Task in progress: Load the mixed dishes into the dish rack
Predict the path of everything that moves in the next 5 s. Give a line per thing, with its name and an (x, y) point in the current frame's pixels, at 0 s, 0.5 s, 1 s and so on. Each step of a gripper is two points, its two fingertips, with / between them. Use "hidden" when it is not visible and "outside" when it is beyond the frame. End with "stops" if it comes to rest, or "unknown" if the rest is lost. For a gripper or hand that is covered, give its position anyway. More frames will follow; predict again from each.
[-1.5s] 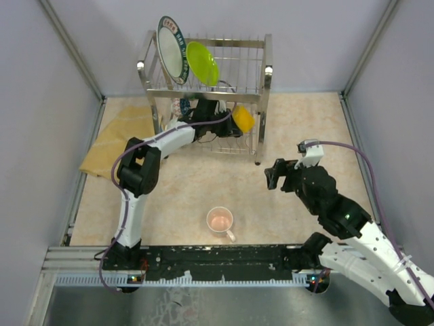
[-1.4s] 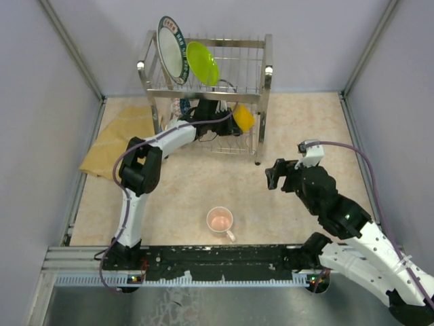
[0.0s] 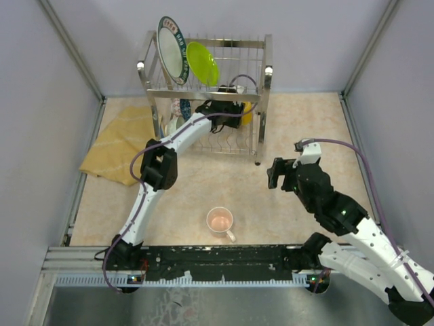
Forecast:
robot's left gripper: (232, 121)/(240, 124) (229, 115)/(238, 117) (233, 111)/(242, 114) (233, 109)/(243, 112) (231, 111)/(242, 115) (222, 108)/(238, 113) (215, 121)/(231, 126) (211, 134)/(227, 137) (206, 141)/(223, 145) (192, 162)/(210, 165) (177, 170)/(196, 171)
robot's right gripper: (269, 169)/(293, 168) (268, 170)/(292, 168) (268, 170)/(292, 168) (268, 171)/(292, 169) (266, 172)/(290, 169) (260, 176)/(283, 172) (249, 183)/(271, 175) (243, 190)/(262, 180) (236, 197)/(252, 186) (224, 209)/(234, 197) (217, 211)/(223, 199)

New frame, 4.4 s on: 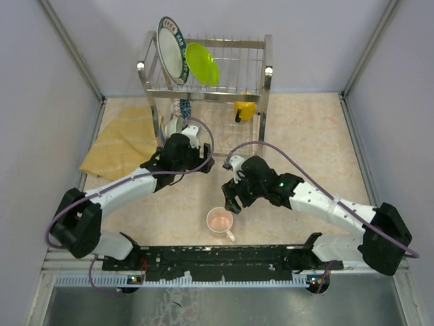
pink mug: (220, 222) (220, 222) (222, 218) (232, 198) (242, 178) (243, 155) (234, 140) (227, 138) (224, 137) (222, 137) (221, 139)
robot's left gripper: (196, 157)/(214, 161) (180, 168)/(199, 169) (171, 174)/(191, 174) (181, 175)/(200, 176) (204, 165)/(216, 162) (217, 160)/(220, 149) (219, 163)/(218, 147) (220, 159)/(219, 145) (222, 152)/(220, 142) (223, 150)/(223, 146) (222, 155)/(221, 153)
robot's right gripper: (226, 207)/(237, 196) (220, 211)/(227, 199) (215, 211)/(216, 209) (230, 203)/(230, 203) (257, 173)/(258, 173) (258, 145)/(259, 145) (246, 135)/(247, 135) (238, 129)/(238, 129) (234, 131)/(235, 131) (233, 129)/(233, 129) (230, 136)/(237, 134)

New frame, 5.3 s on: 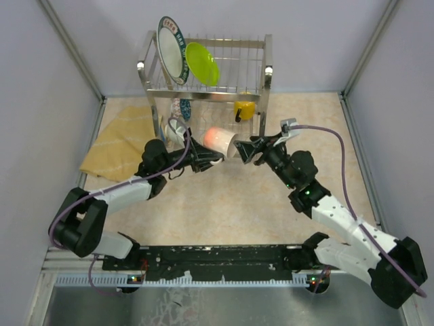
pink mug: (220, 142) (226, 136) (232, 131) (240, 133) (244, 130) stops
robot's left gripper: (224, 157)/(223, 155) (230, 149)/(231, 148) (229, 145)/(231, 145) (234, 147)/(237, 147) (237, 143)/(239, 144) (238, 145)/(240, 146) (236, 142)/(246, 147) (225, 141)/(240, 147) (205, 146)/(226, 154) (171, 142)/(196, 145) (131, 156)/(155, 157)
robot's right gripper: (235, 140)/(251, 136) (262, 148)/(286, 145) (274, 152)/(299, 151) (275, 155)/(301, 154) (275, 156)/(302, 155) (277, 157)/(303, 156) (276, 157)/(302, 156) (274, 157)/(300, 156) (263, 164)/(288, 160) (257, 170)/(281, 166) (253, 172)/(275, 166)

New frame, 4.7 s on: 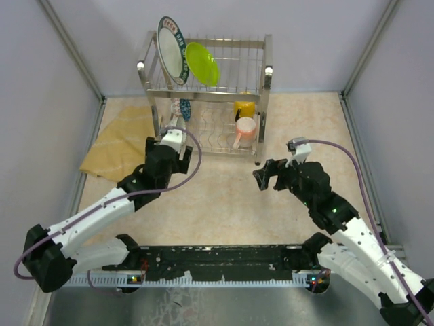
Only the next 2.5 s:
robot's left gripper: (158, 149)/(182, 154) (133, 160)/(156, 161) (135, 159)/(156, 161) (137, 155)/(158, 157) (136, 155)/(157, 157) (132, 154)/(154, 154)
robot's right gripper: (254, 171)/(277, 166) (253, 174)/(275, 168) (261, 172)/(286, 168) (293, 169)/(318, 171) (295, 164)/(318, 167) (295, 154)/(319, 158)

